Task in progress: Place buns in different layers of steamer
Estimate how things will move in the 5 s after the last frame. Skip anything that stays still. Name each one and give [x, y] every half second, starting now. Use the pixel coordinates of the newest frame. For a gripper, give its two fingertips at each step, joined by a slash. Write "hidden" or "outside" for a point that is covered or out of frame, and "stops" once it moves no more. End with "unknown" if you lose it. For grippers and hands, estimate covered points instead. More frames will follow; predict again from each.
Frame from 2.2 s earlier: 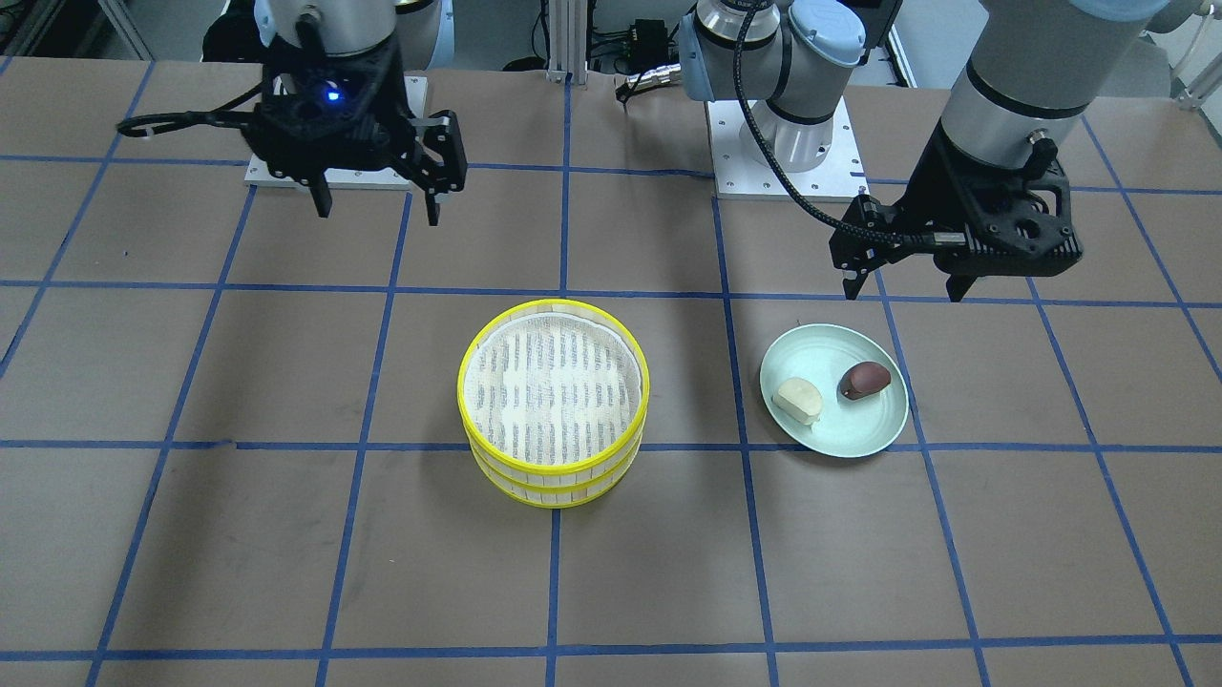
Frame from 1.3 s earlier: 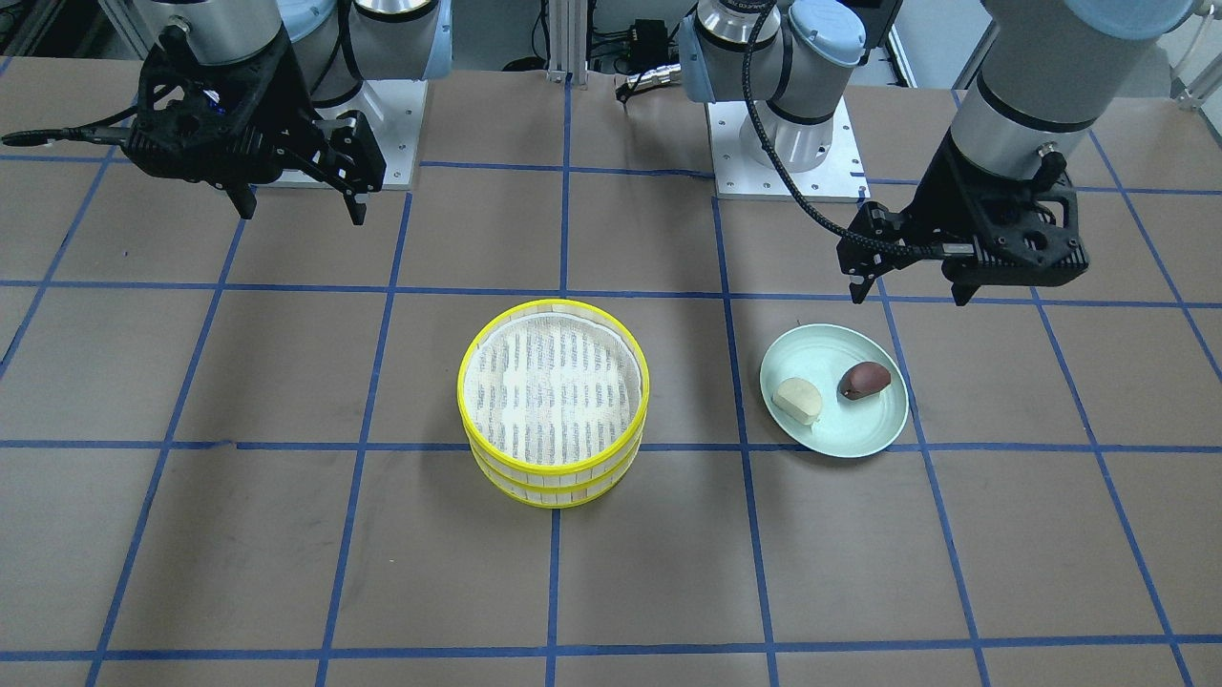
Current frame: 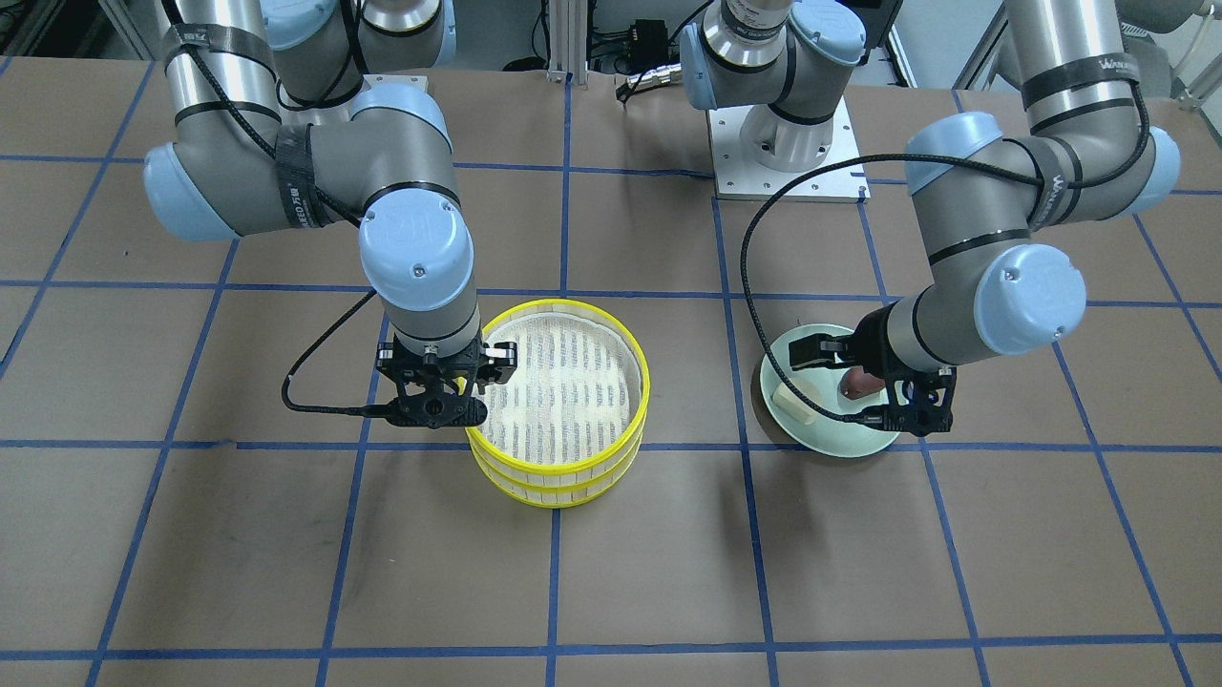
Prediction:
yellow-rimmed steamer layer: [554, 393] [516, 386] [479, 379] [438, 374] [396, 369] [376, 366] [400, 370] [460, 378] [519, 387] [531, 391] [537, 394]
white bun: [798, 399] [798, 399] [798, 399] [748, 399] [682, 399] [620, 397] [586, 395] hidden hidden hidden hidden
robot's left gripper: [857, 362]/[793, 361] [830, 382]/[774, 381] [804, 390]/[785, 390] [813, 401]/[806, 401] [711, 397]/[706, 398] [590, 386]/[586, 386] [561, 371]/[533, 372] [641, 394]/[572, 394] [836, 399]/[760, 384] [907, 373]/[842, 350] [887, 377]/[831, 356]
robot's right gripper: [482, 385]/[427, 385] [454, 389]/[448, 389] [395, 373]/[388, 373] [299, 371]/[292, 372] [274, 372]/[267, 373] [274, 371]/[266, 372] [276, 370]/[269, 371] [311, 368]/[303, 368] [417, 374]/[410, 373] [454, 387]/[447, 386] [453, 391]/[446, 391]

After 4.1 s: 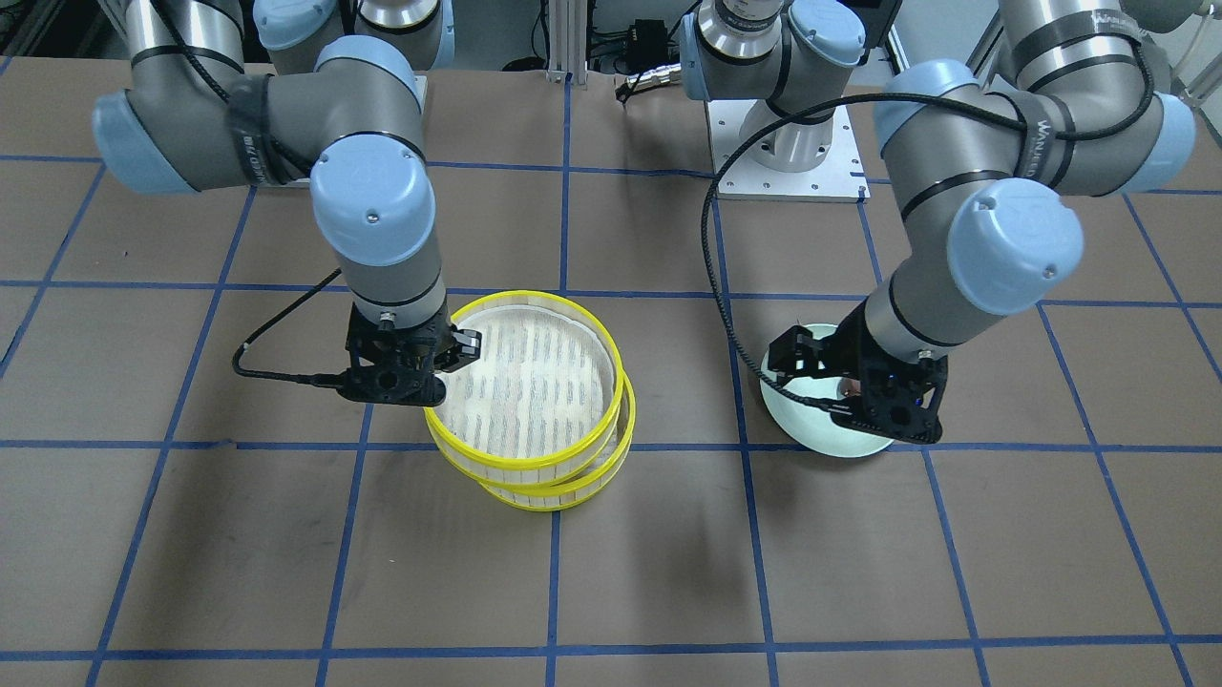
brown bun: [865, 380] [865, 380] [865, 380] [865, 380] [865, 386] [848, 387] [778, 370] [711, 356] [657, 350] [620, 352] [585, 362]
robot's left gripper: [850, 395]/[775, 379] [906, 372]/[842, 348] [886, 378]/[830, 358] [869, 388]/[831, 375] [856, 389]/[848, 387] [853, 402]/[845, 401] [785, 386]/[777, 386] [714, 365]/[707, 366] [659, 355]/[652, 356] [623, 350]/[617, 351] [592, 368]/[585, 369]
robot's right gripper: [425, 375]/[418, 374] [455, 389]/[448, 388] [453, 391]/[446, 390] [452, 387]/[445, 386] [450, 384]/[443, 384] [451, 379]/[445, 379] [457, 379]/[450, 378] [454, 381]/[448, 381] [451, 383]/[442, 382] [443, 362]/[370, 356] [397, 253]/[299, 244]

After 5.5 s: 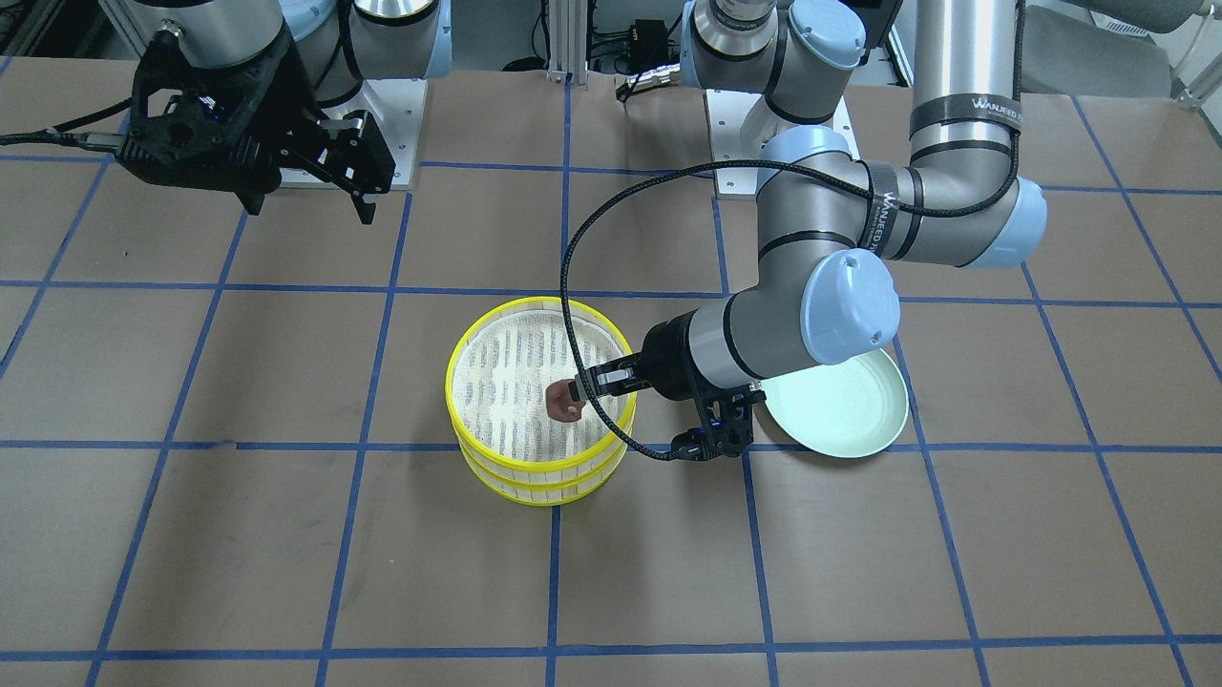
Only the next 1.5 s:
brown bun: [563, 401] [530, 417] [498, 433] [498, 433]
robot's left gripper: [592, 384]/[576, 388] [652, 381]/[589, 394] [824, 365]/[741, 368] [959, 292]/[863, 291]
robot's right gripper: [368, 220]/[266, 210] [356, 239]/[250, 231] [361, 233]/[255, 226] [373, 231]/[269, 226]

